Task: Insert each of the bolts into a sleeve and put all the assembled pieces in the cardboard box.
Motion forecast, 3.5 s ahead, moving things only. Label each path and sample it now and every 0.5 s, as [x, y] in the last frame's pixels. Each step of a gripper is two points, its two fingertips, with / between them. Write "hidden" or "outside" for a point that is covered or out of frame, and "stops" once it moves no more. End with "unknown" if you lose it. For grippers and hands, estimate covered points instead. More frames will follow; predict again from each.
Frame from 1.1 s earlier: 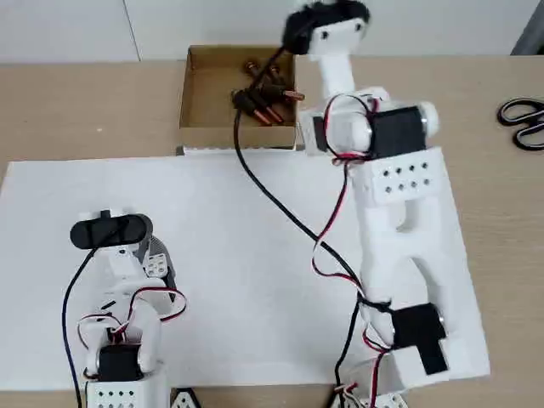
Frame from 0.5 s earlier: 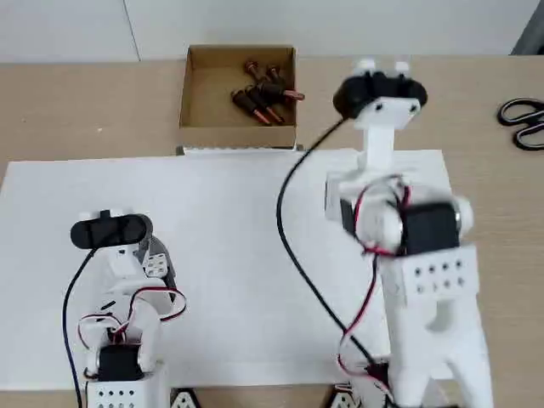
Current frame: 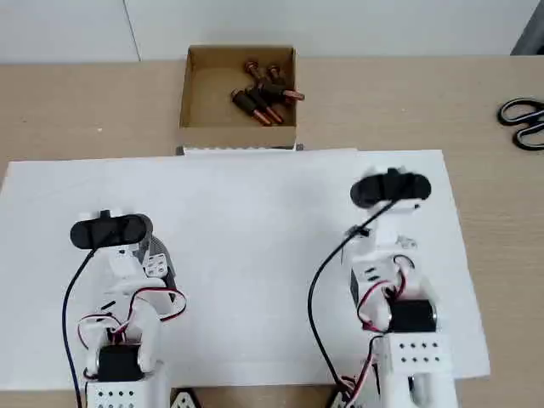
right gripper: [376, 224]/[364, 226] [376, 230]/[366, 231] [377, 236]/[367, 236] stops

